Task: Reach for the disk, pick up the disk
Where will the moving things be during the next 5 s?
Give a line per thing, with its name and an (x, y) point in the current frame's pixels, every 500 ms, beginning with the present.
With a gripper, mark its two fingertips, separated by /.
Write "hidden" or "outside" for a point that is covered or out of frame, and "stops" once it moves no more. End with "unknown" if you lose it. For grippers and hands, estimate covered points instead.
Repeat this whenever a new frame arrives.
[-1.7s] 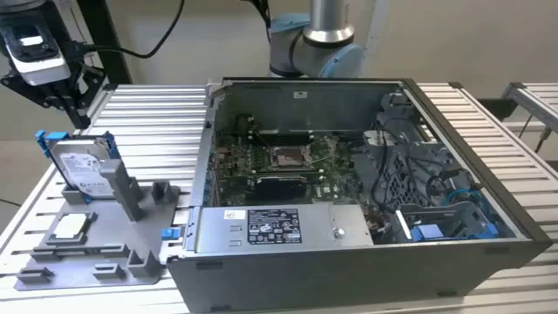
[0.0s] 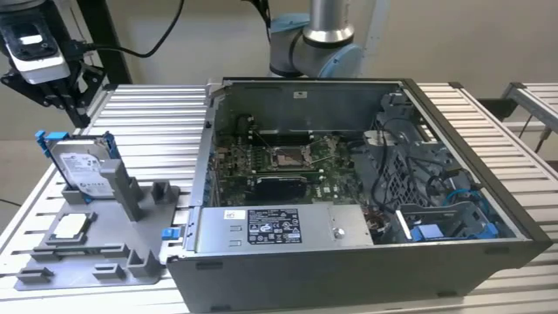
gripper: (85, 130)/(85, 130) (74, 130)/(74, 130) (63, 129)/(63, 129) (52, 128)/(52, 128) (48, 128)/(48, 128) stops

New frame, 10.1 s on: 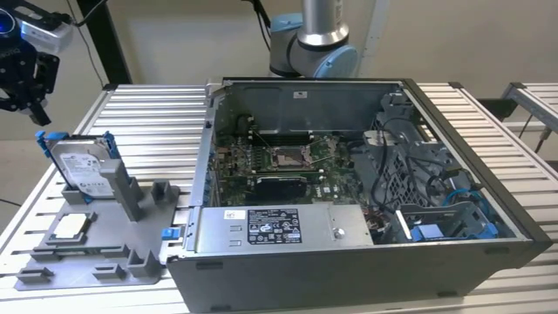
gripper: (46, 130)/(46, 130) (46, 130)/(46, 130) (46, 130)/(46, 130) (47, 130)/(47, 130) (47, 130)/(47, 130) (47, 130)/(47, 130) (47, 130)/(47, 130) (47, 130)/(47, 130) (47, 130)/(47, 130) (47, 130)/(47, 130) (56, 108)/(27, 142)

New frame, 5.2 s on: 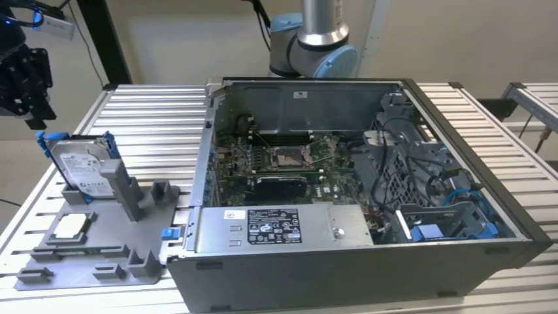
gripper: (56, 108)/(27, 142) (56, 108)/(27, 142) (58, 110)/(29, 143) (61, 113)/(34, 147) (64, 117)/(38, 151) (67, 121)/(42, 155) (70, 125)/(46, 160) (73, 129)/(49, 164) (75, 133)/(52, 167) (77, 137)/(55, 171) (80, 140)/(58, 175)

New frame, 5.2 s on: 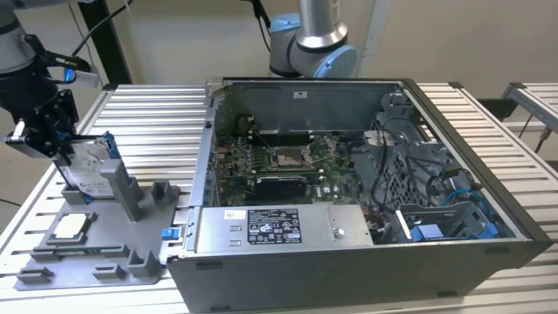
gripper: (80, 141)/(59, 176) (80, 142)/(59, 176) (81, 142)/(60, 177) (82, 144)/(61, 178) (82, 144)/(61, 179) (82, 144)/(62, 179) (82, 145)/(62, 179) (80, 154)/(68, 174) (76, 166)/(76, 166) stops

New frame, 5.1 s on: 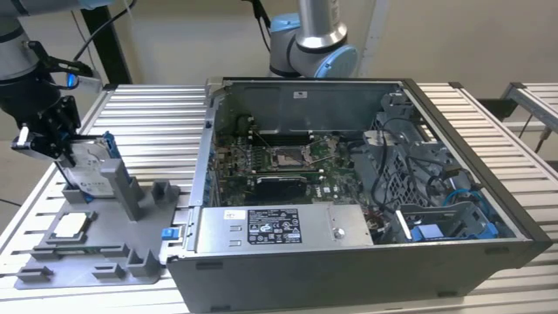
hard disk in blue caddy: (85, 166) (84, 164) (84, 161) stops
gripper: (76, 166)/(76, 166) (76, 166)/(76, 166) (75, 164)/(75, 164) (71, 158)/(71, 158) (71, 158)/(71, 158) (71, 158)/(71, 158) (71, 158)/(71, 158) (70, 157)/(70, 157) (65, 149)/(65, 149) stops

